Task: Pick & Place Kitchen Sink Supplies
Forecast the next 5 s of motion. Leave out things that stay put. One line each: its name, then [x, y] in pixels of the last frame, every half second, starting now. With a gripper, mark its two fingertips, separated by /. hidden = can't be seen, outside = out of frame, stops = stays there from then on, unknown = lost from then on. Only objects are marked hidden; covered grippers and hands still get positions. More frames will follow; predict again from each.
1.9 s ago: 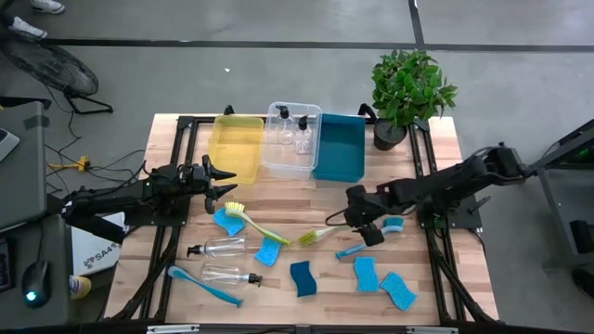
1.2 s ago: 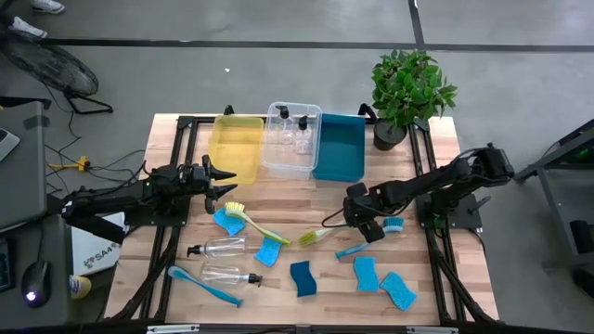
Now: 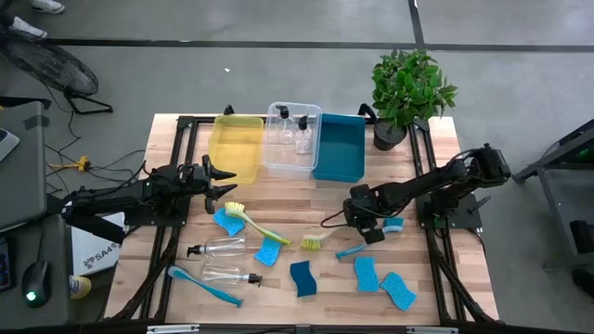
green and white dish brush: [334, 233] [335, 210] [350, 187] [349, 166] [348, 145] [350, 127] [345, 125] [340, 134] [339, 147] stops
robot's right gripper: [358, 219]/[357, 216] [364, 210]/[364, 206] [379, 198]/[380, 195] [384, 182]/[386, 179] [366, 170]/[368, 168] [361, 155]/[364, 154] [350, 154]/[353, 154] [349, 160]/[352, 159] [348, 161]/[353, 159] [348, 158]/[352, 156] [345, 166]/[348, 163]

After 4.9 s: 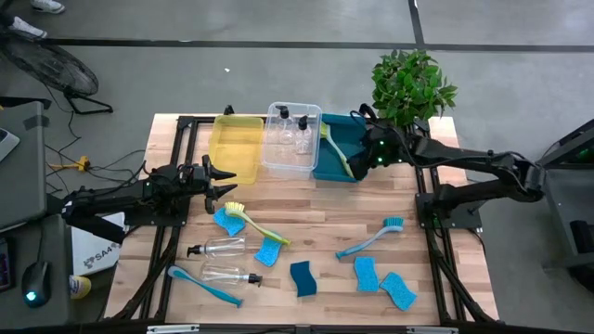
robot's right gripper: [346, 162]/[349, 159] [352, 184]/[353, 180] [356, 210]/[355, 205] [361, 230]/[358, 220] [362, 248]/[355, 234] [358, 254]/[351, 241] [354, 258]/[346, 245] [361, 251]/[354, 238] [378, 240]/[371, 228] [382, 239]/[377, 226] [384, 241]/[381, 231]

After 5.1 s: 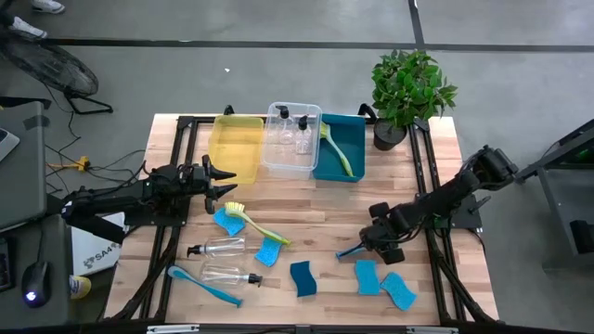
blue and white dish brush: [373, 238] [371, 241] [368, 230] [365, 203] [363, 175] [357, 154] [350, 137] [341, 138] [341, 142] [339, 147] [339, 147]
robot's right gripper: [384, 240]/[382, 232] [382, 241]/[381, 238] [375, 232]/[375, 229] [378, 201]/[379, 198] [375, 176]/[376, 174] [360, 159]/[361, 157] [351, 146]/[353, 144] [345, 148]/[347, 147] [346, 148]/[348, 147] [345, 150]/[349, 146] [350, 148]/[354, 144]

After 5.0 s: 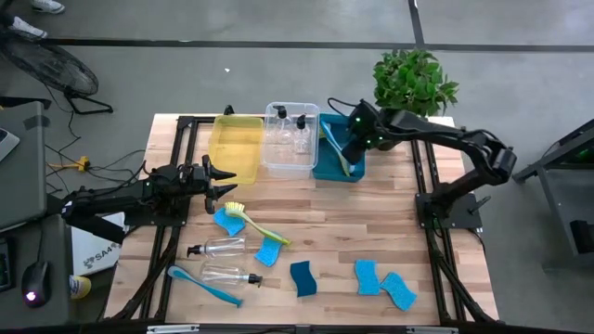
blue sponge: [398, 290] [398, 290] [398, 290] [398, 290] [398, 290] [398, 290] [398, 290] [398, 290] [398, 291] [398, 289] [389, 275]
robot's right gripper: [350, 148]/[354, 144] [351, 169]/[354, 164] [364, 206]/[365, 200] [378, 241]/[378, 233] [397, 270]/[401, 256] [402, 282]/[408, 269] [397, 283]/[402, 272] [394, 282]/[399, 273] [394, 280]/[396, 274] [393, 275]/[393, 275] [384, 262]/[384, 261]

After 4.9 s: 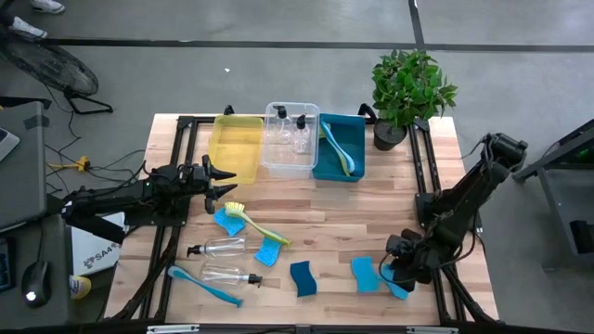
blue sponge: [394, 281] [366, 249] [347, 228] [338, 222] [330, 220] [322, 219] [320, 218] [323, 219] [327, 219] stops
robot's left gripper: [236, 176]/[237, 185] [236, 176]/[237, 185] [236, 176]/[237, 185] [235, 170]/[236, 179] [236, 172]/[236, 181] [252, 174]/[252, 183] [299, 192]/[294, 202] [326, 208]/[318, 216] [329, 215]/[323, 223] [327, 219]/[326, 220] [327, 219]/[327, 220]
robot's right gripper: [390, 267]/[390, 267] [361, 235]/[361, 235] [347, 216]/[347, 216] [338, 208]/[338, 208] [327, 210]/[327, 210] [320, 205]/[320, 205] [328, 218]/[328, 218] [329, 215]/[329, 215] [326, 207]/[326, 207] [325, 205]/[325, 205] [326, 207]/[322, 199]

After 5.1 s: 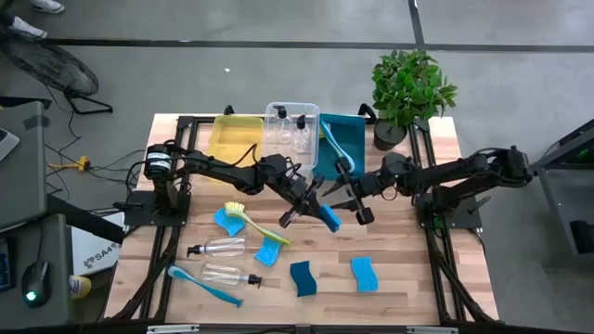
blue sponge: [329, 218] [333, 206] [324, 185] [290, 150] [257, 132] [255, 126] [257, 123] [252, 124] [243, 133] [237, 140] [237, 142]
clear pump bottle: [301, 135] [301, 135] [301, 135] [301, 135] [290, 138] [285, 144] [285, 150] [289, 152] stops
robot's left gripper: [328, 218]/[328, 218] [331, 209]/[331, 209] [318, 188]/[318, 188] [285, 152]/[285, 152] [249, 138]/[249, 138] [255, 140]/[255, 140] [260, 130]/[260, 130] [240, 130]/[240, 130] [214, 139]/[214, 139] [221, 139]/[221, 139] [233, 142]/[234, 142]
robot's right gripper: [327, 207]/[323, 196] [333, 186]/[331, 168] [334, 199]/[331, 183] [335, 204]/[332, 188] [335, 204]/[332, 188] [335, 203]/[332, 188] [338, 186]/[337, 168] [339, 170]/[342, 153] [335, 181]/[335, 165] [334, 189]/[334, 172] [333, 191]/[333, 174]

